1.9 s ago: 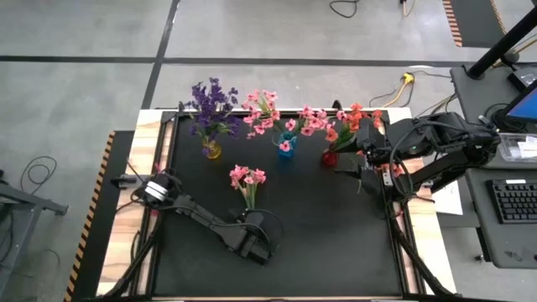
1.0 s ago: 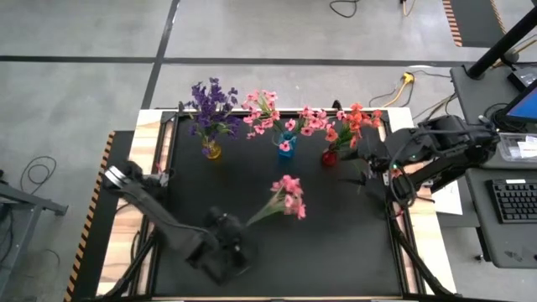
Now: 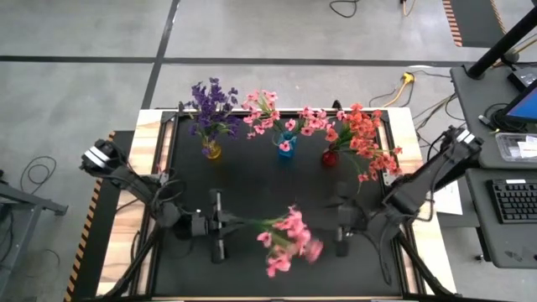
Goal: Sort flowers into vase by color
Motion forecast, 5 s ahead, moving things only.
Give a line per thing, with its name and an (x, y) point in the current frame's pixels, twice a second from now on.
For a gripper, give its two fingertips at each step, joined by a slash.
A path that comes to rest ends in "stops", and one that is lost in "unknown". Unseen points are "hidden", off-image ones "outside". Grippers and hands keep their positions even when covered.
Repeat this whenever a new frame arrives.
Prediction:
pink flower bunch: (284, 237) (308, 226) (303, 224) (298, 221) (294, 218) (295, 181) (295, 144) (296, 107) (292, 110) (289, 113) (289, 119)
left gripper: (249, 220)/(249, 223) (268, 221)/(268, 224) (266, 219)/(268, 228) (263, 217)/(267, 231) (261, 216)/(266, 235) (254, 206)/(259, 223) (248, 195)/(251, 211) (241, 185)/(244, 200) stops
right gripper: (323, 206)/(321, 229) (297, 218)/(295, 239) (297, 220)/(296, 236) (297, 223)/(296, 232) (297, 225)/(297, 229) (295, 195)/(295, 199) (292, 166)/(293, 170) (289, 137)/(291, 140) (286, 139)/(288, 142) (284, 140)/(286, 144) (289, 142)/(290, 146)

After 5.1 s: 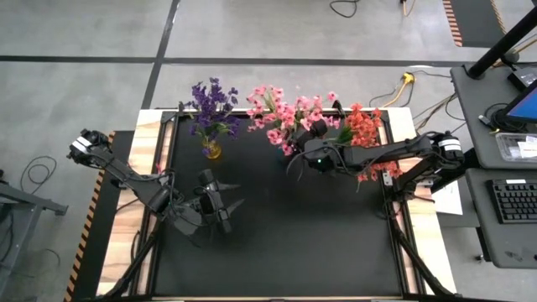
left gripper: (241, 185)/(244, 200) (228, 201)/(229, 217) (215, 217)/(213, 235) (206, 251)/(198, 272) (216, 245)/(211, 250) (213, 233)/(210, 235) (214, 211)/(212, 213) (216, 204)/(215, 206) stops
right gripper: (289, 143)/(291, 146) (290, 149)/(291, 160) (290, 155)/(291, 174) (314, 190)/(309, 211) (319, 204)/(320, 227) (309, 187)/(311, 209) (320, 176)/(323, 196) (331, 188)/(333, 206) (338, 205)/(342, 221) (342, 220)/(352, 236) (349, 227)/(363, 236)

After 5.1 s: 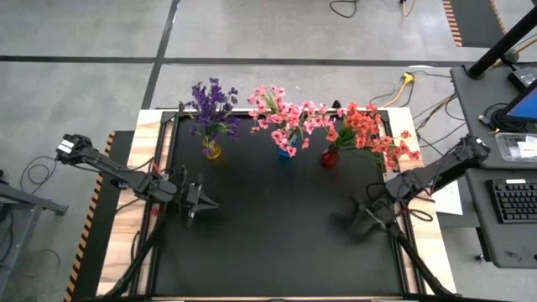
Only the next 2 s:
right gripper: (350, 228)/(365, 237) (357, 218)/(369, 232) stops

